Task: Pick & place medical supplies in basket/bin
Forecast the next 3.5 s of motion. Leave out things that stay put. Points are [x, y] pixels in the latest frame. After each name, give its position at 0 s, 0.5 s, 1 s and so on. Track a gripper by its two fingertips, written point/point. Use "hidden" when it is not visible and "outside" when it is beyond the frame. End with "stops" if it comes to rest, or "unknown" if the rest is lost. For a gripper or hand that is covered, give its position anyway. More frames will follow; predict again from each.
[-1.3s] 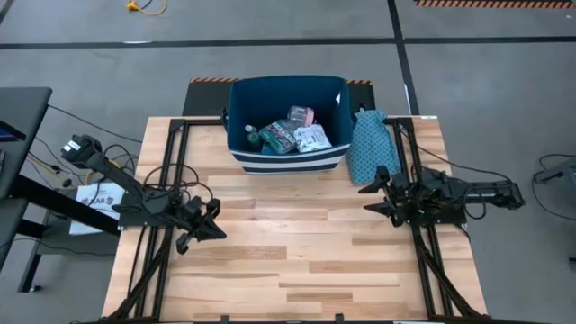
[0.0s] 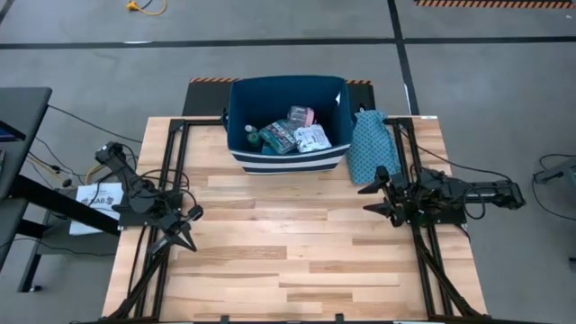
robot's left gripper: [194, 252]/[194, 252] [186, 259]/[186, 259] [192, 254]/[192, 254] [212, 230]/[212, 230] stops

